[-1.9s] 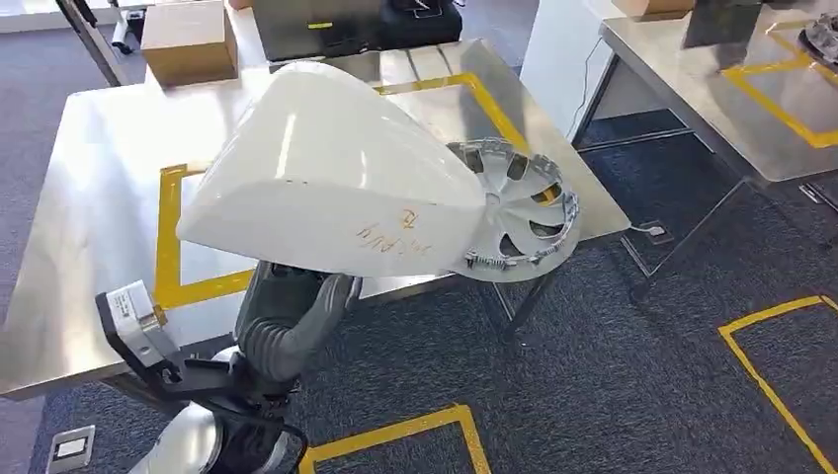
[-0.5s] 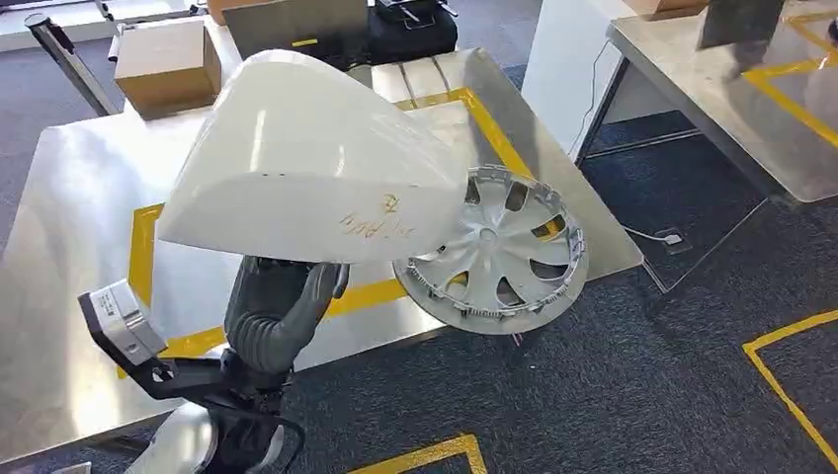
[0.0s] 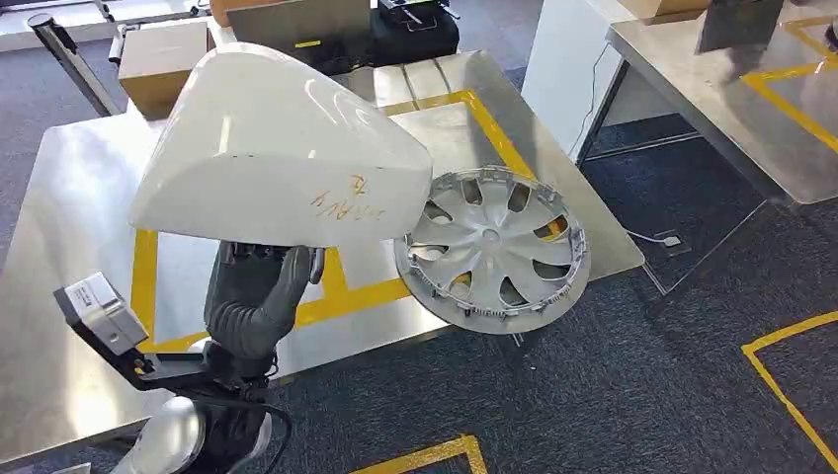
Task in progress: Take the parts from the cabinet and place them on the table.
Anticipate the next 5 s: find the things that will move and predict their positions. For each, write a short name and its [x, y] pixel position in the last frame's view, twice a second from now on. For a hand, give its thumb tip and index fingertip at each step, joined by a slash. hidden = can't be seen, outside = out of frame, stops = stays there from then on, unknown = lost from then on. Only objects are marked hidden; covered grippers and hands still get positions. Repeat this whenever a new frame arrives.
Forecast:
white side mirror cover: [274, 156] [208, 165] [175, 191] [141, 217] [107, 244] [102, 269] [104, 291] [112, 296] [146, 284] [181, 288] [203, 295]
five-fingered robot hand: [304, 240]/[244, 210] [242, 229]/[190, 208] [188, 246]/[162, 229] [134, 263]/[133, 250] [80, 280]/[105, 271] [82, 297]/[107, 285] [85, 304]/[114, 286] [85, 302]/[129, 282] [87, 285]/[140, 255] [96, 269]/[166, 228] [114, 254]/[181, 206]

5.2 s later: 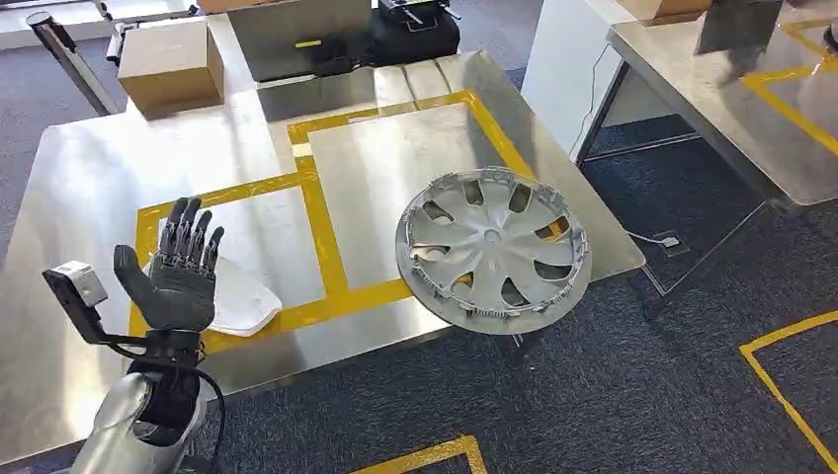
white side mirror cover: [208, 296] [193, 304] [181, 312] [173, 316] [160, 316] [163, 300] [177, 274] [191, 249] [224, 214] [235, 186] [253, 156]
five-fingered robot hand: [122, 247]/[182, 199] [144, 280]/[199, 162] [158, 330]/[215, 163] [175, 339]/[238, 167] [186, 335]/[251, 166] [194, 334]/[260, 166] [199, 333]/[266, 167] [203, 333]/[272, 169] [208, 326]/[276, 166] [213, 329]/[279, 170] [221, 325]/[288, 172]

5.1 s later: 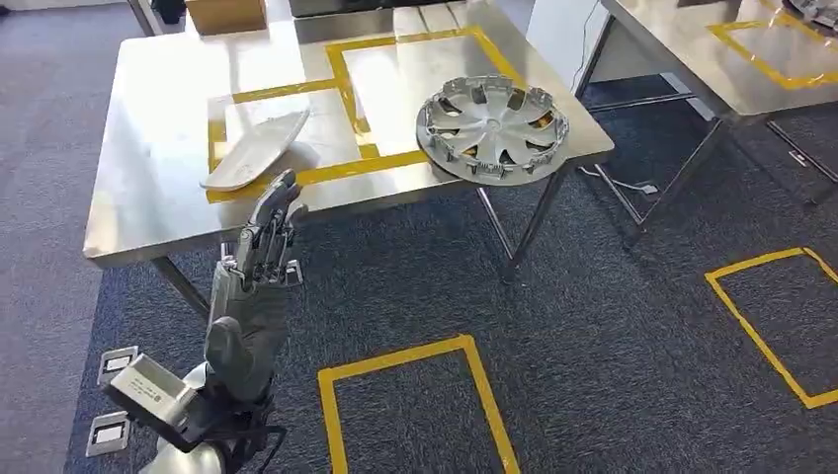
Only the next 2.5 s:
white side mirror cover: [258, 149] [269, 128] [278, 97] [274, 76] [280, 64] [267, 62]
five-fingered robot hand: [223, 323]/[289, 172] [231, 322]/[298, 174] [244, 322]/[314, 178] [251, 323]/[323, 186] [295, 311]/[337, 209] [341, 381]/[325, 339]

